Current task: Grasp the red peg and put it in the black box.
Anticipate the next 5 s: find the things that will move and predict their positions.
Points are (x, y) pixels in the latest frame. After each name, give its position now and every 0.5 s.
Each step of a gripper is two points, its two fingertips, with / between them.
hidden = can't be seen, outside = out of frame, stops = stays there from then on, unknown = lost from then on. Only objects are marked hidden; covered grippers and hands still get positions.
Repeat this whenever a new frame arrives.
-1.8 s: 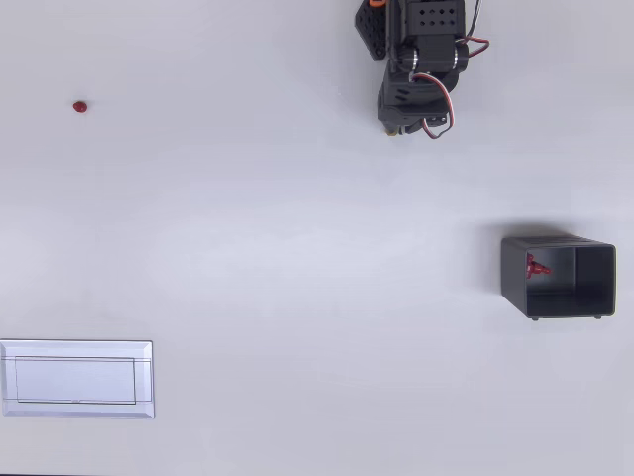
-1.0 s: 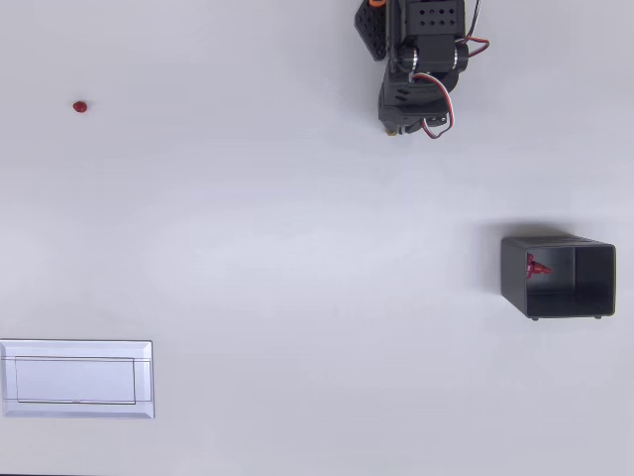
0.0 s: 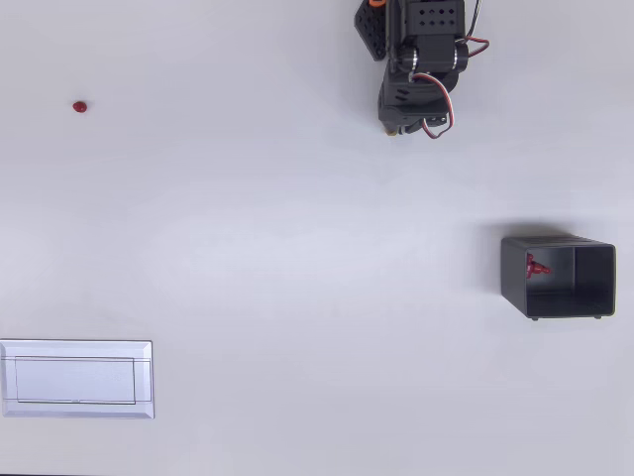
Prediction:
black robot gripper: (391, 134)/(400, 132) (380, 127)/(389, 127) (326, 96)/(335, 100) (294, 58)/(302, 74) (254, 57)/(258, 74) (207, 63)/(210, 81) (159, 65)/(164, 96) (126, 70)/(135, 115) (108, 79)/(117, 124) (89, 88)/(100, 132) (77, 94)/(88, 138)

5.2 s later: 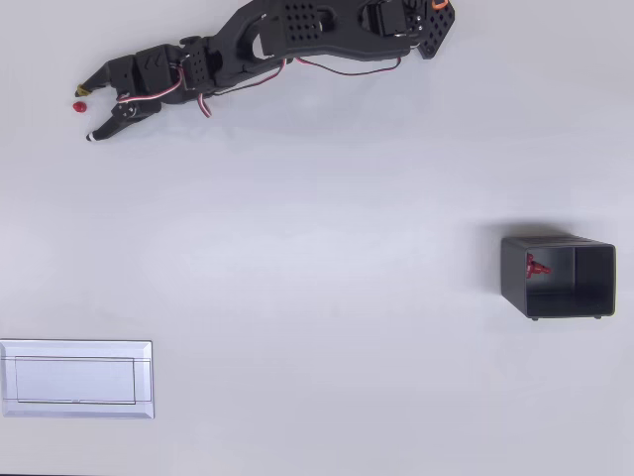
red peg: (79, 106) (79, 106) (79, 106) (81, 115) (83, 114) (117, 124) (225, 205) (392, 274) (523, 284) (576, 287) (554, 280)
black robot gripper: (75, 94)/(87, 138) (74, 94)/(86, 139) (74, 94)/(86, 139) (78, 108)/(82, 129) (79, 107)/(84, 124) (113, 117)/(119, 133) (218, 197)/(235, 213) (380, 272)/(404, 274) (509, 285)/(535, 277) (562, 290)/(585, 279) (562, 291)/(594, 272)

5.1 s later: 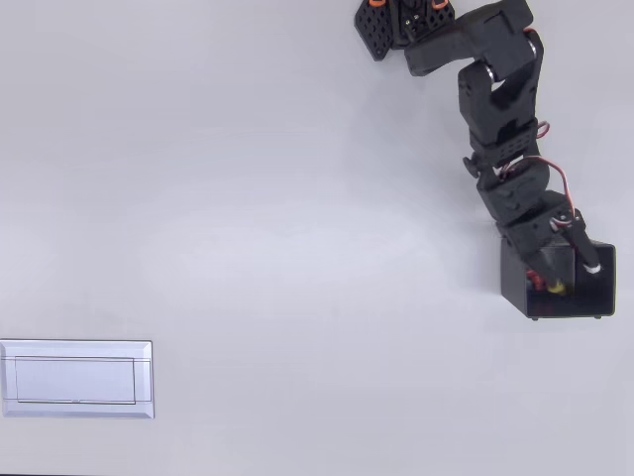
black robot gripper: (560, 291)/(594, 271) (495, 287)/(511, 281) (416, 218)/(428, 215) (386, 154)/(396, 153) (390, 136)/(400, 135) stops

